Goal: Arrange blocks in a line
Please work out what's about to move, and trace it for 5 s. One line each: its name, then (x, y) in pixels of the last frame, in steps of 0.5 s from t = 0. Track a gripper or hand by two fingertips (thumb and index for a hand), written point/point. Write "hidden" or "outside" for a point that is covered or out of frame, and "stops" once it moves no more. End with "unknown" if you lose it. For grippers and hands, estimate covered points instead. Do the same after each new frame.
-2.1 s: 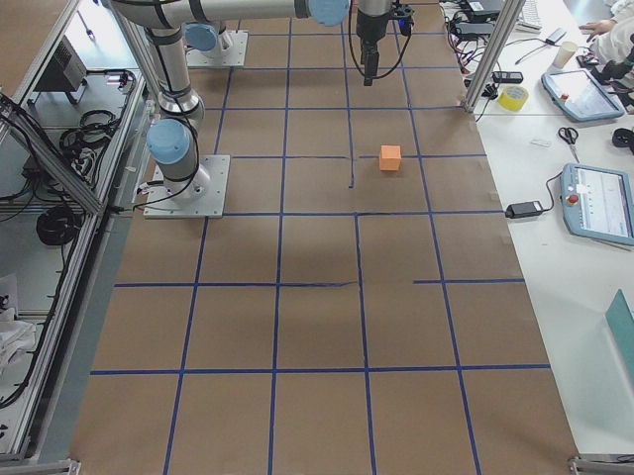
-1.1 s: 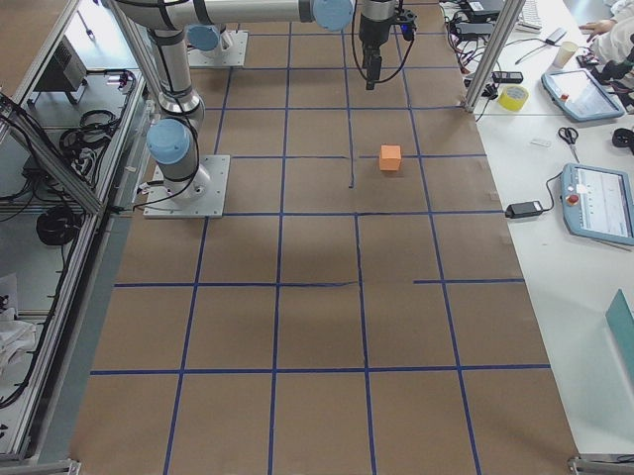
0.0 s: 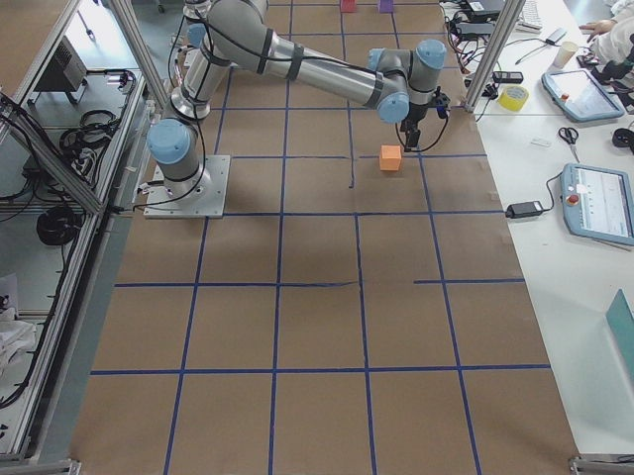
orange block: (390, 157) (390, 157) (393, 146) (396, 134) (394, 113) (389, 93) (384, 94) (382, 95) (380, 96) stops
human hand: (588, 37)/(579, 28) (588, 35)/(578, 26) (584, 40)/(571, 32) (580, 45)/(563, 40) (578, 48)/(559, 44) outside outside outside outside outside outside
robot's right gripper: (402, 129)/(406, 148) (397, 143)/(400, 162) (388, 150)/(391, 167) (394, 146)/(396, 157) (396, 112)/(398, 123) (388, 86)/(389, 96) (385, 89)/(385, 98) (379, 87)/(380, 97) (377, 90)/(378, 99) (376, 92)/(377, 101) (376, 92)/(378, 105)

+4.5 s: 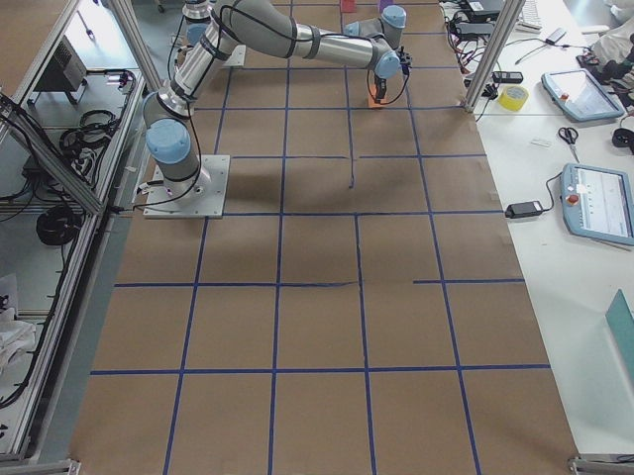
robot's left gripper: outside outside outside outside outside (371, 5)/(374, 18) (383, 39)/(385, 52) (388, 61)/(388, 75) (389, 75)/(388, 89) (383, 82)/(382, 96) (380, 86)/(379, 100)
robot's right gripper: (376, 92)/(377, 101) (376, 92)/(378, 105) (379, 82)/(381, 97) (383, 68)/(387, 84) (376, 72)/(383, 90) (355, 72)/(361, 90) stops

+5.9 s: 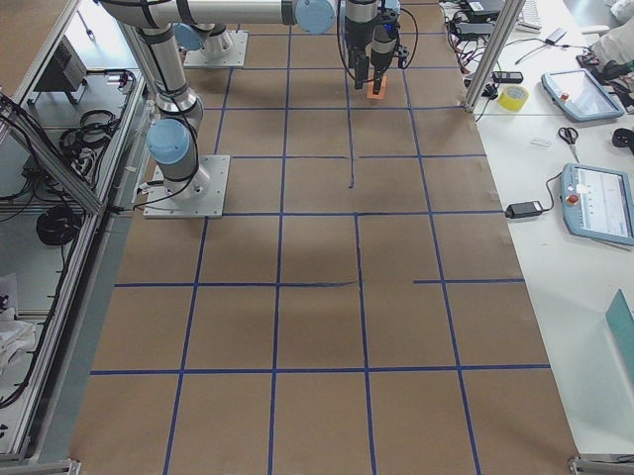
robot's left gripper: (376, 85)/(375, 93) (384, 60)/(384, 69) (388, 15)/(391, 22) outside outside outside outside/(368, 1) (366, 2)/(367, 8) stops

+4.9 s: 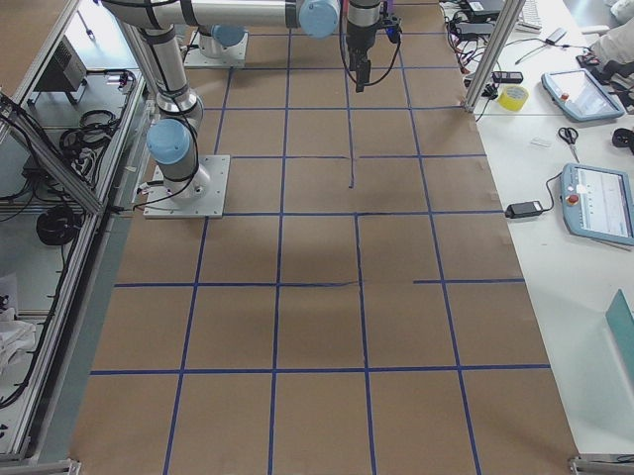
robot's left gripper: (366, 3)/(367, 9) outside/(367, 8) outside outside outside outside outside stops

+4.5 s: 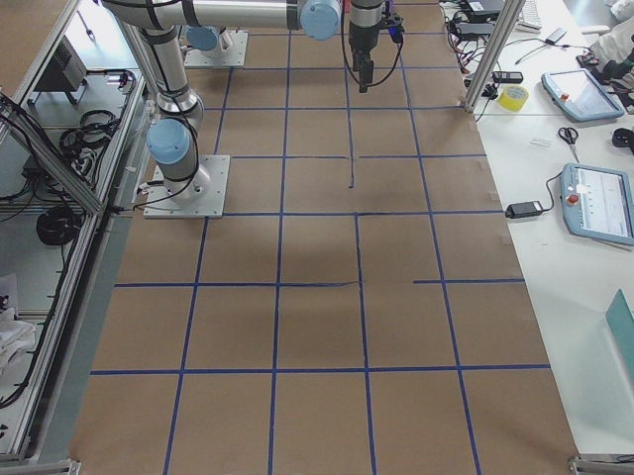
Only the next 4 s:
human hand: outside outside outside outside outside (584, 35)/(566, 33) (581, 25)/(570, 23) (583, 25)/(575, 21) (587, 35)/(579, 27)

